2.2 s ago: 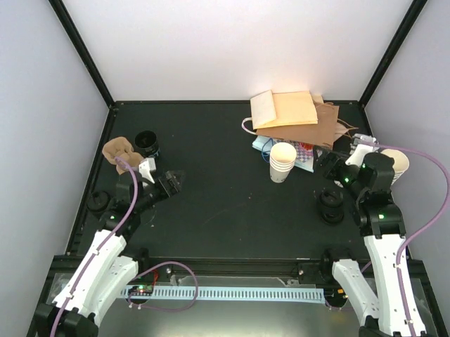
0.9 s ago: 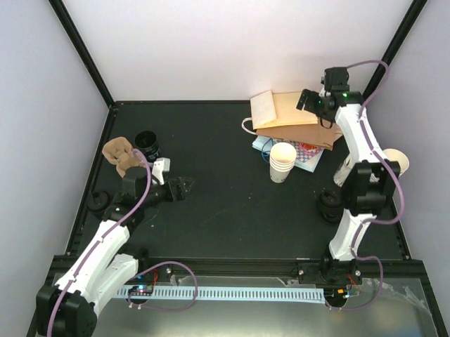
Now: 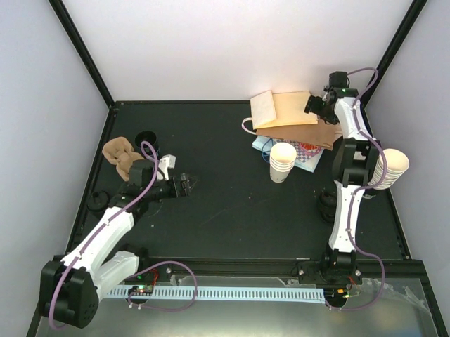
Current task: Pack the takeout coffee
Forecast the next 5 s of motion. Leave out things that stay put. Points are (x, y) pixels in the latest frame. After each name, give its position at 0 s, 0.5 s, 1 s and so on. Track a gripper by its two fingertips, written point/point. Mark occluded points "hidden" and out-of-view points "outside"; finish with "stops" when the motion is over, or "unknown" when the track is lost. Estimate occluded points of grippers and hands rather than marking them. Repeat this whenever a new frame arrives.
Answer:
brown paper bag with handles: (298, 124) (298, 124) (298, 124) (298, 124) (298, 124) (298, 124) (295, 123) (288, 122) (281, 117) (297, 91) (294, 61)
pale yellow paper bag: (283, 110) (275, 110) (263, 111) (258, 111) (257, 112) (257, 112) (257, 112) (254, 111) (247, 110) (245, 110) (243, 114)
paper bag with pink lettering: (302, 117) (302, 117) (302, 117) (302, 117) (302, 117) (302, 117) (301, 117) (298, 117) (293, 117) stops
robot's left gripper: (183, 182)/(200, 180) (183, 182)/(200, 180) (183, 181)/(200, 179) (182, 179)/(199, 177) (178, 176)/(196, 176) (179, 175)/(197, 175) (180, 174)/(198, 174) stops
robot's right gripper: (306, 110)/(325, 119) (303, 111)/(318, 117) (292, 111)/(292, 111) (270, 80)/(271, 80) (277, 94)/(295, 96) (318, 119)/(341, 125) (318, 120)/(341, 126) (308, 121)/(319, 127) (304, 107)/(304, 107) (316, 75)/(316, 75) (311, 48)/(311, 48)

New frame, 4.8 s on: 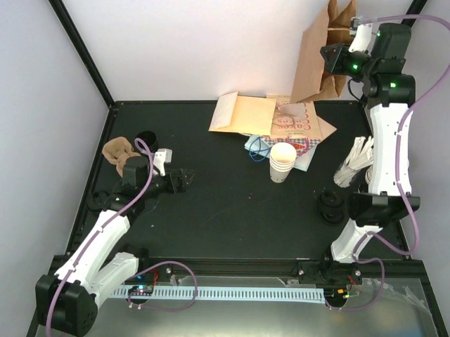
brown paper bag with handles: (322, 51) (247, 87) (229, 166) (239, 163) (247, 166) (231, 189) (231, 190) (230, 190) (230, 190) (228, 191) (223, 184)
robot's left gripper: (179, 172)/(197, 173) (175, 172)/(193, 173) (161, 178)/(181, 176) (140, 190)/(163, 179) (165, 172)/(183, 171) (181, 156)/(196, 154) (200, 133)/(211, 144) (204, 135)/(206, 143) (209, 143)/(207, 149) (210, 150)/(210, 151) (209, 147)/(209, 147)
robot's right gripper: (322, 50)/(322, 50) (274, 84)/(274, 84) (253, 149)/(253, 149) (260, 153)/(260, 153) (253, 157)/(253, 157) (235, 177)/(235, 177) (235, 177)/(235, 177) (238, 177)/(238, 177) (239, 178)/(239, 178) (240, 176)/(240, 176) (248, 177)/(257, 168)

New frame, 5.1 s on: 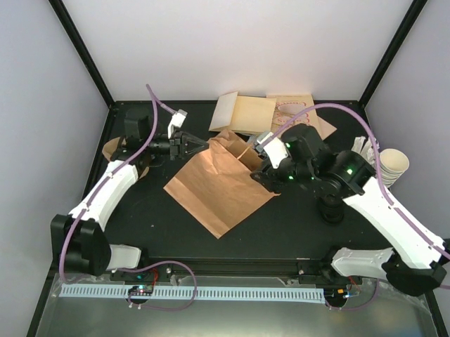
brown paper bag with handles: (221, 183) (210, 164) (201, 149) (202, 157) (203, 170) (205, 175) (213, 184) (222, 192) (228, 200) (225, 194) (226, 192)
robot's left gripper: (208, 146)/(208, 146) (195, 146)/(195, 146) (173, 141)/(173, 141) (193, 157)/(193, 158) (199, 170)/(199, 171) (207, 177)/(207, 177) (204, 171)/(218, 191) (193, 151)/(215, 166) (225, 170)/(238, 180) (233, 161)/(242, 166) (226, 160)/(228, 161)
robot's right gripper: (251, 176)/(261, 165) (250, 174)/(272, 151) (238, 153)/(263, 141) (235, 158)/(260, 155) (236, 154)/(255, 163) (237, 147)/(249, 158) (243, 160)/(243, 160) (259, 181)/(259, 181) (253, 182)/(253, 182) (236, 167)/(236, 167) (236, 169)/(236, 169)

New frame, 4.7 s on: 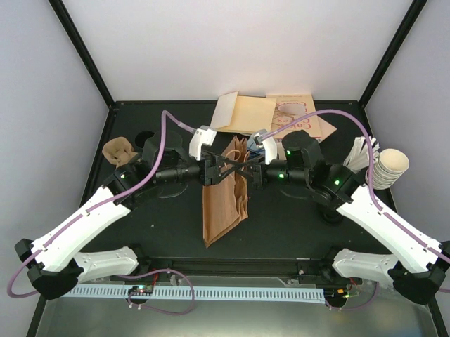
brown paper bag with handles: (225, 193) (227, 191) (220, 179) (218, 186) (219, 191) (221, 191) (223, 194) (223, 196) (225, 196) (240, 194) (251, 187)
robot's left gripper: (228, 161)/(237, 165) (226, 156)/(226, 156) (201, 136)/(201, 136) (220, 159)/(220, 159) (223, 161)/(223, 161) (224, 161)/(224, 161) (226, 158)/(226, 159) (228, 155)/(228, 155) (235, 160)/(235, 160) (239, 160)/(239, 160) (235, 149)/(235, 149)
robot's right gripper: (236, 169)/(236, 168) (239, 170)/(239, 170) (258, 185)/(259, 184) (258, 193)/(267, 188) (270, 177)/(288, 169) (247, 173)/(247, 173) (232, 191)/(232, 191) (237, 203)/(237, 203) (227, 202)/(227, 202) (220, 194)/(220, 194) (232, 198)/(232, 198)

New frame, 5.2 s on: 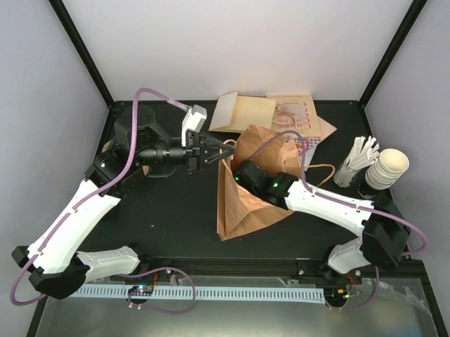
brown paper bag with handles: (257, 183) (255, 180) (259, 180) (255, 187) (247, 195) (238, 201) stops
robot's left gripper: (233, 149)/(233, 149) (230, 148)/(230, 148) (228, 146)/(228, 147) (228, 147)/(228, 147) (217, 163)/(221, 167) (185, 163)/(204, 172) (171, 155)/(194, 159) (192, 147)/(209, 161) (207, 142)/(219, 157) (217, 145)/(217, 146) (207, 157)/(207, 157)
robot's right gripper: (238, 197)/(238, 197) (245, 194)/(245, 194) (255, 193)/(255, 193) (255, 193)/(255, 193) (254, 192)/(254, 192) (227, 190)/(229, 189) (211, 200)/(213, 198) (220, 200)/(223, 197) (224, 205)/(227, 202) (228, 201)/(231, 198) (234, 196)/(236, 194)

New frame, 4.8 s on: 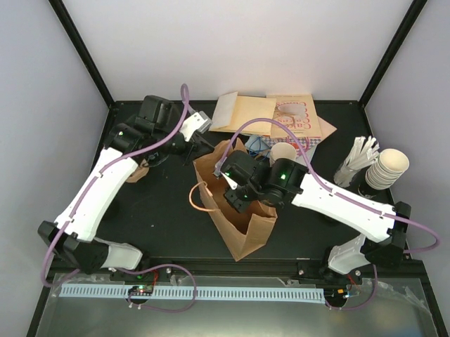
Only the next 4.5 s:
brown paper bag with handles: (236, 201) (237, 208) (237, 210) (238, 210) (239, 207) (238, 202) (237, 194) (236, 191) stops
robot's left gripper: (212, 149)/(212, 149) (202, 161)/(204, 163) (198, 152)/(210, 162) (202, 164)/(217, 177) (201, 171)/(206, 175) (205, 167)/(205, 167) (204, 161)/(205, 161) stops
robot's right gripper: (229, 195)/(231, 193) (238, 191)/(240, 188) (237, 194)/(239, 191) (237, 195)/(239, 193) (240, 191)/(242, 189) (235, 200)/(237, 198) (236, 208)/(237, 206) (245, 216)/(246, 215) (244, 225)/(245, 224) (250, 231)/(252, 229)

